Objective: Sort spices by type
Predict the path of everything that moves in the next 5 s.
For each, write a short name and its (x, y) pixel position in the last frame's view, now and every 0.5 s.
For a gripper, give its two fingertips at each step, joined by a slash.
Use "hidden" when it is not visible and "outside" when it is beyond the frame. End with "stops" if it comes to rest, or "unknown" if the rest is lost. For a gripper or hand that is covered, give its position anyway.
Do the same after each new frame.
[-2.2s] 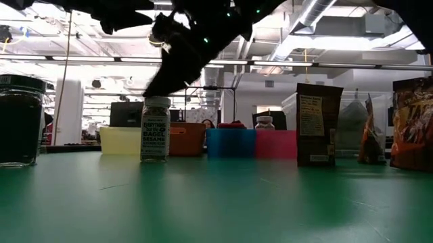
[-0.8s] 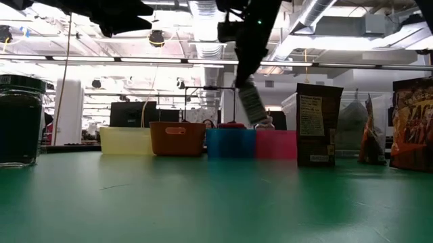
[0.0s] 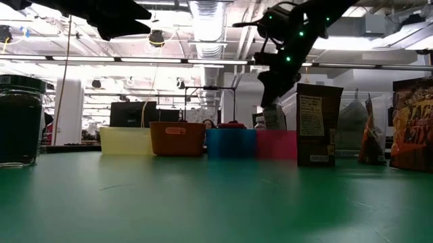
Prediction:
white-lidded bagel sesame seasoning jar: (274, 118) (273, 128) (273, 130) (273, 132) stops
robot's left gripper: (150, 29)/(151, 17) (150, 30)/(151, 18) (150, 31)/(151, 19) (149, 32)/(150, 22) (149, 32)/(150, 22) (149, 34)/(150, 25) (162, 31)/(164, 17) (184, 31)/(187, 18) (181, 22)/(184, 10) stops
robot's right gripper: (262, 107)/(268, 104) (262, 117)/(270, 114) (263, 118)/(271, 115) (265, 117)/(272, 115) (267, 116)/(274, 112) (268, 76)/(268, 78) (315, 57)/(303, 62) (392, 52)/(376, 63) outside outside outside

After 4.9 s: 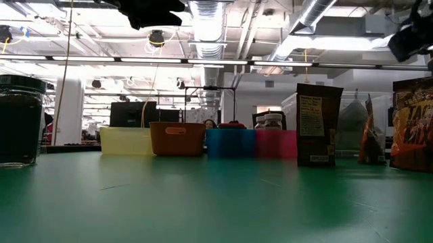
slim green herb jar: hidden hidden hidden (284, 90) (262, 113) (244, 129) (242, 130) stops
robot's left gripper: (181, 21)/(183, 9) (181, 21)/(183, 9) (181, 21)/(183, 9) (179, 27)/(182, 14) (158, 49)/(161, 38) (147, 58)/(150, 48) (179, 65)/(183, 58) (223, 53)/(230, 41) (255, 89)/(268, 81) (252, 105)/(262, 97) (251, 110)/(257, 106)
robot's right gripper: outside outside outside (343, 56)/(324, 77) (255, 117)/(245, 122) (237, 107)/(228, 111) (253, 68)/(251, 75) (273, 62)/(275, 70) (259, 40)/(265, 51) stops

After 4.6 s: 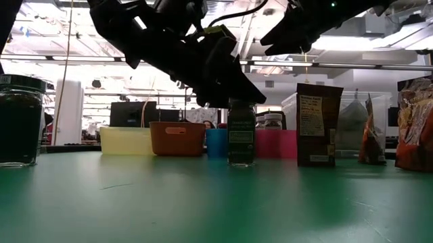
slim green herb jar: (242, 130) (240, 130) (201, 116) (152, 99) (130, 109) (133, 120) (137, 130) (139, 134) stops
robot's left gripper: (252, 106)/(262, 99) (251, 110)/(257, 105) (218, 59)/(223, 55) (154, 77)/(163, 76) (129, 94)/(140, 94) (131, 108)/(142, 108) (137, 120)/(148, 121) (137, 118)/(152, 119) (157, 90)/(161, 81) (112, 47)/(95, 26) (81, 70)/(65, 54)

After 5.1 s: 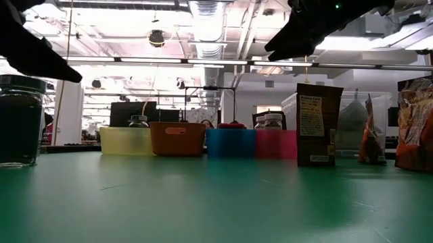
dark spice jar with green lid: (19, 122) (20, 122) (25, 122) (73, 105) (105, 96) (118, 109) (131, 123) (134, 130) stops
robot's left gripper: (80, 74)/(65, 61) (69, 94)/(59, 84) (70, 104)/(65, 98) (102, 96)/(107, 95) (129, 62)/(136, 61) (135, 81)/(144, 80) (140, 111)/(150, 111) (139, 112)/(153, 113) (154, 78)/(162, 74) (213, 71)/(217, 63) (273, 79)/(285, 71)
robot's right gripper: (265, 48)/(268, 58) (265, 48)/(268, 58) (265, 47)/(268, 58) (262, 43)/(266, 54) (261, 42)/(265, 53) (260, 40)/(264, 51) (261, 42)/(265, 52) (262, 42)/(265, 53) (270, 51)/(270, 60) (282, 64)/(283, 70) (310, 79)/(312, 83)

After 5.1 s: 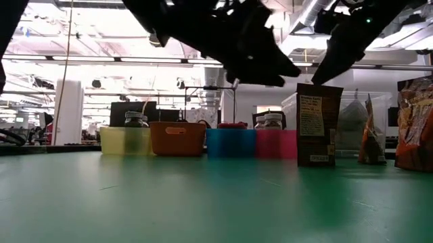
brown seasoning packet with nutrition label: (317, 125) (317, 125) (316, 122) (298, 110) (244, 104) (199, 101) (194, 112) (189, 123) (181, 133) (184, 132) (185, 131)
robot's left gripper: (282, 80)/(295, 70) (293, 74)/(308, 61) (299, 97)/(311, 92) (286, 63)/(286, 63) (221, 61)/(221, 61) (197, 88)/(197, 88) (188, 121)/(188, 121) (188, 115)/(188, 115) (184, 119)/(184, 119) (185, 115)/(185, 115) (185, 115)/(185, 115)
robot's right gripper: (311, 82)/(314, 85) (306, 77)/(310, 81) (306, 78)/(310, 81) (307, 78)/(310, 81) (306, 76)/(309, 80) (304, 69)/(306, 75) (305, 67)/(306, 73) (305, 66)/(307, 73) (303, 63)/(304, 70) stops

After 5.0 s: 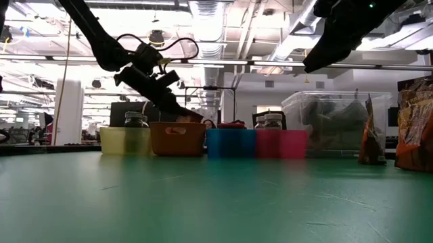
orange and brown seasoning packet: (371, 132) (371, 132) (371, 132) (371, 132) (371, 132) (371, 132) (362, 129) (347, 126) (255, 87) (186, 85) (185, 124)
robot's left gripper: (185, 115)/(185, 115) (181, 120)/(181, 120) (178, 121)/(178, 122) (176, 108)/(180, 110) (181, 68)/(186, 69) (184, 70)/(186, 71) (187, 63)/(189, 62) (174, 13)/(179, 10) (158, 17)/(161, 13) (137, 17)/(139, 11) (136, 26)/(138, 21)
robot's right gripper: (303, 63)/(305, 71) (303, 63)/(305, 71) (302, 62)/(304, 70) (302, 62)/(304, 70) (335, 86)/(344, 93) (368, 75)/(348, 74) (380, 98)/(359, 94) (363, 116)/(363, 116) (264, 76)/(264, 75) (195, 76)/(195, 75) (191, 111)/(190, 110)

